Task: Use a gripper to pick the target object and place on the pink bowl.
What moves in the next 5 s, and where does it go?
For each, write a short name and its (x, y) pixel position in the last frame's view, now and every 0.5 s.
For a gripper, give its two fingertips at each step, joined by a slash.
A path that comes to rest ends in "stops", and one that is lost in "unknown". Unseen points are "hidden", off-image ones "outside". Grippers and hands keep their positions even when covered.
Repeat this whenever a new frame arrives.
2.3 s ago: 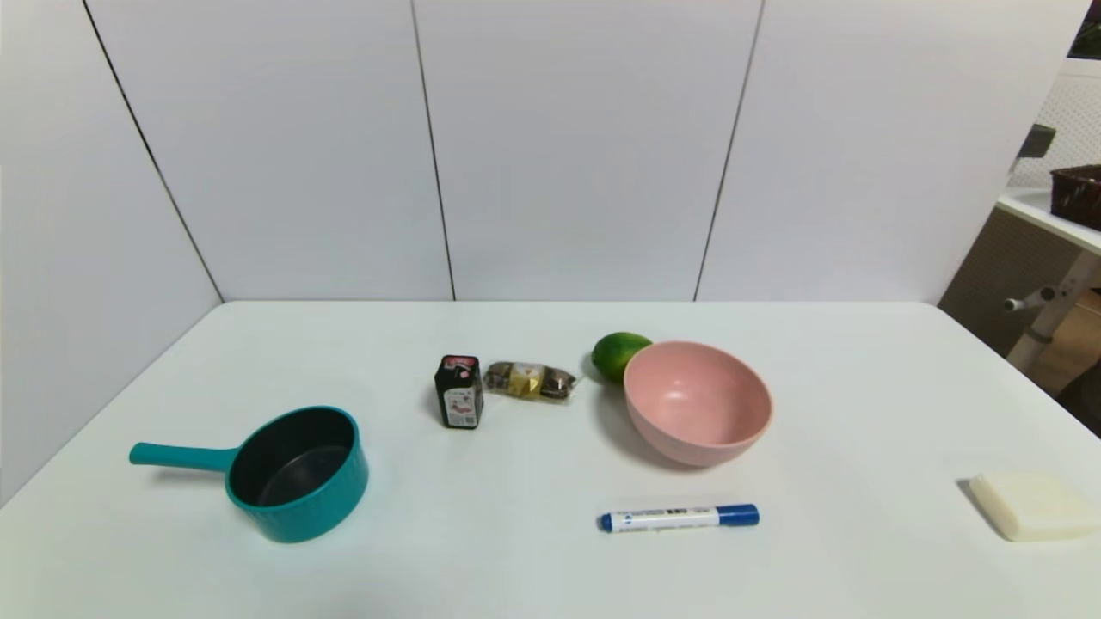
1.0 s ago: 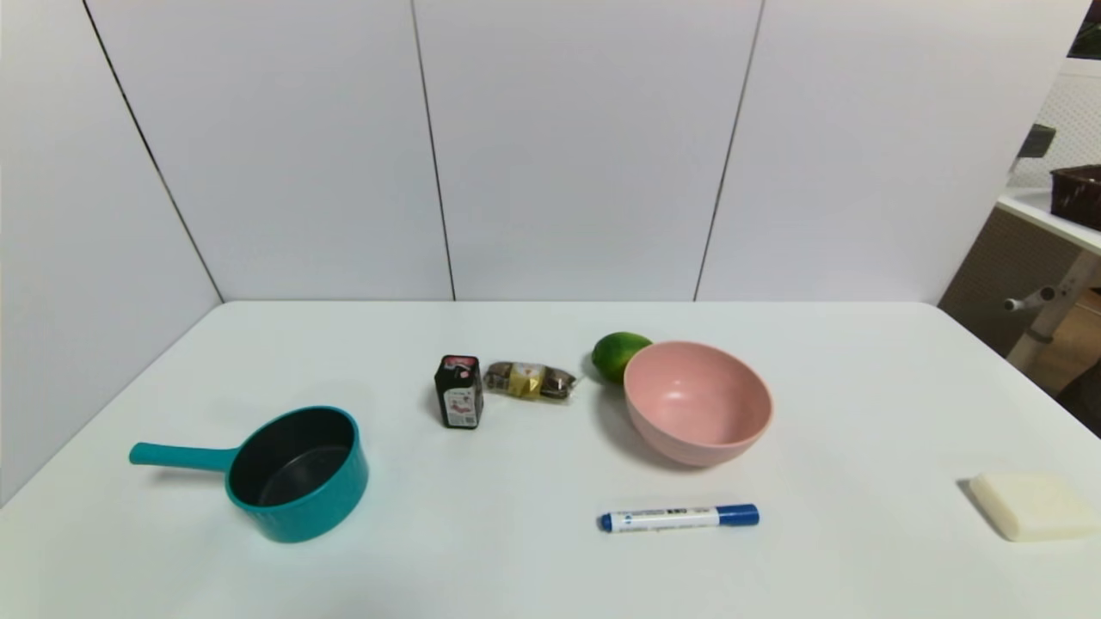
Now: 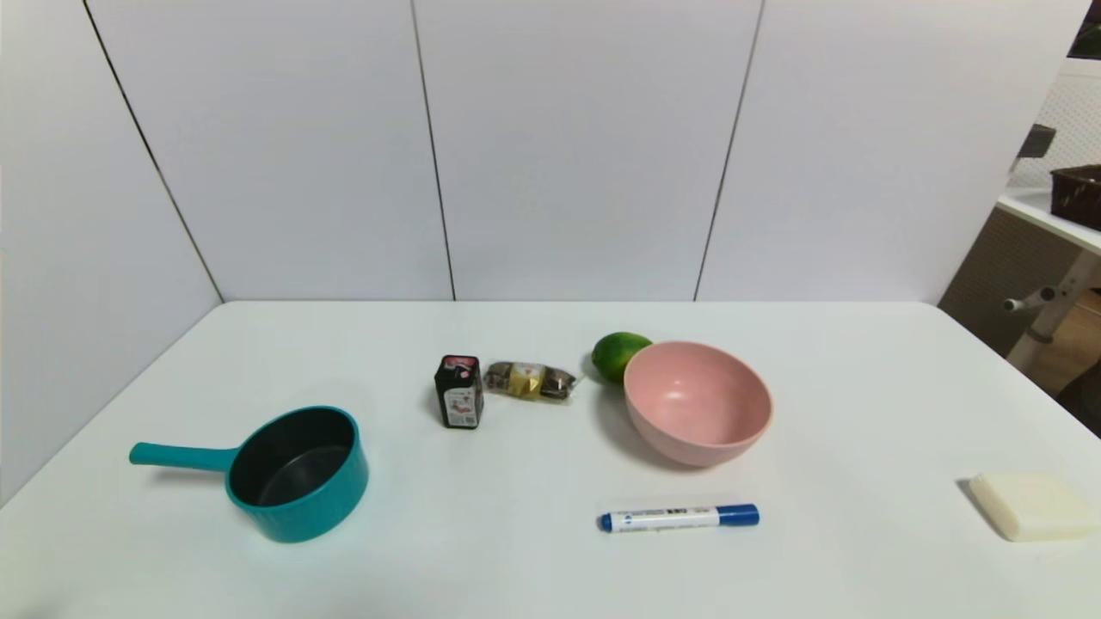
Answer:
teal saucepan: (279, 471) (279, 471) (279, 471) (279, 471) (279, 471) (279, 471) (279, 471) (279, 470) (288, 445) (324, 394) (428, 319)
robot's left gripper: outside (131, 445)/(208, 533) (257, 426)/(284, 519) (323, 424)/(343, 509) (334, 447)/(353, 528) (332, 465)/(349, 546) (330, 474)/(345, 551) (334, 503)/(337, 517) (334, 500)/(335, 505) (358, 409)/(360, 414) (461, 352)/(462, 359)

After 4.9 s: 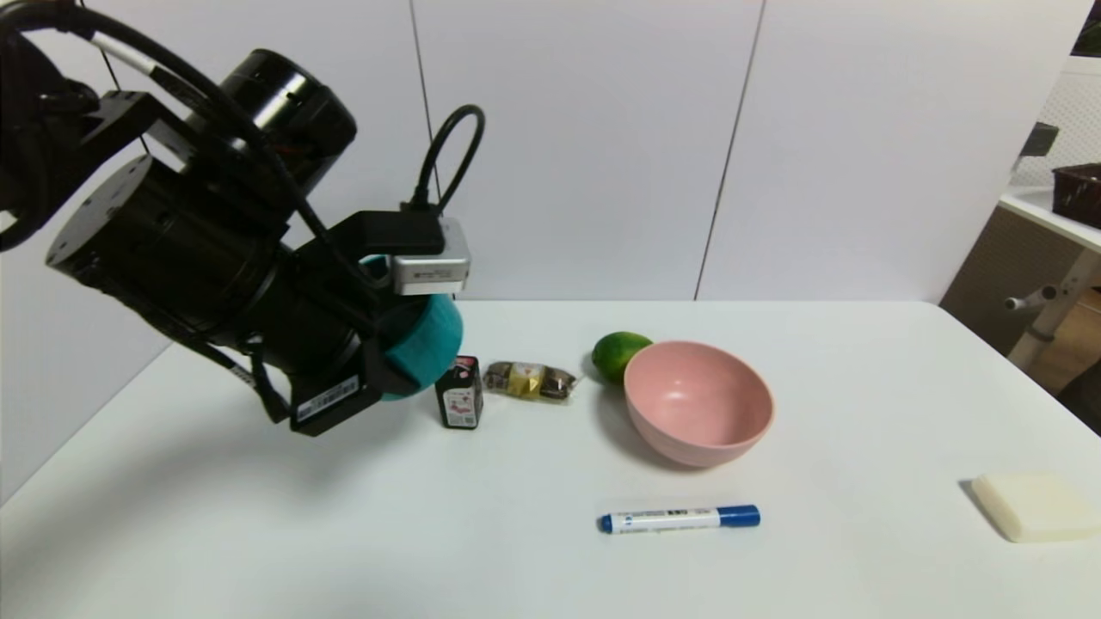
teal saucepan: (382, 334) (563, 295) (692, 325) (721, 357) (704, 370) (686, 383) stops
robot's left gripper: (419, 366)/(420, 372) (607, 313)/(609, 320) (753, 359)/(756, 365) (737, 411)/(739, 417) (709, 403)/(711, 409) (707, 393)/(713, 414) (697, 362)/(719, 427) (607, 262)/(640, 354) (355, 267)/(391, 385) (186, 360)/(256, 465) outside/(113, 560)

